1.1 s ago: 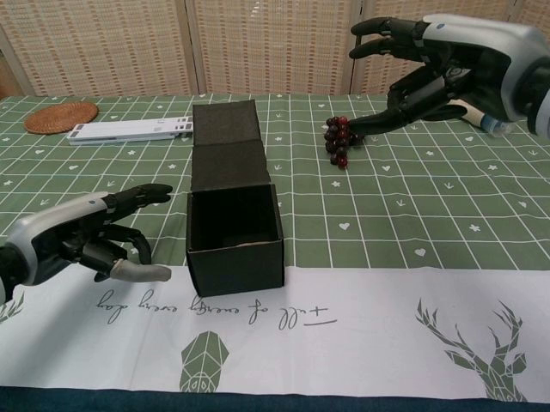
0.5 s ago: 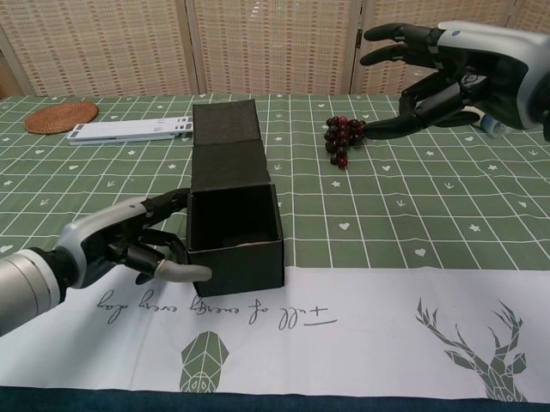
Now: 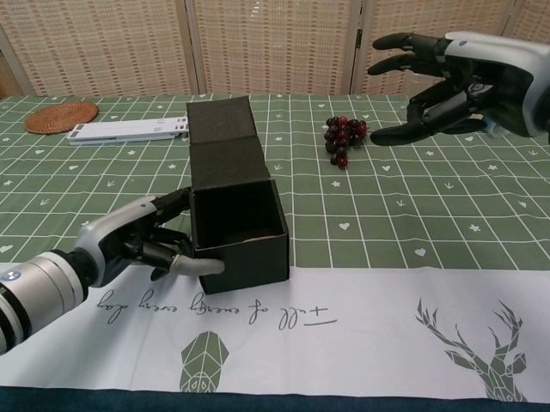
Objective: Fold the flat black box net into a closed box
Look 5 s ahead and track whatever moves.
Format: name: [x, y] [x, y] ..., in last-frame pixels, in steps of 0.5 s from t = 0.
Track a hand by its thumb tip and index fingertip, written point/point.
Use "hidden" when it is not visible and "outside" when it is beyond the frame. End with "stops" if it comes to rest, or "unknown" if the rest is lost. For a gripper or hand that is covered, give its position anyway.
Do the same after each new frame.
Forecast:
black cardboard box: [235, 205] [232, 167] [251, 154] [274, 170] [263, 201] [240, 214] [229, 211] [230, 211] [231, 212] [232, 214] [231, 209]
left robot hand: [223, 267]/[203, 192] [209, 234]/[192, 149] [217, 233]/[204, 139] [239, 252]/[230, 157] [234, 250]/[223, 167] [222, 241]/[202, 167] [206, 237]/[192, 159] [163, 238]/[165, 158] [113, 222]/[123, 139] [84, 202]/[91, 119] [82, 198]/[89, 117]
right robot hand: [370, 137]/[372, 45] [338, 157]/[350, 86] [290, 150]/[299, 88] [249, 120]/[247, 61] [217, 121]/[227, 56] [229, 171]/[210, 105] [231, 180]/[202, 112] [234, 198]/[196, 125] [240, 212]/[202, 145] [241, 214]/[212, 172] [248, 219]/[218, 182]

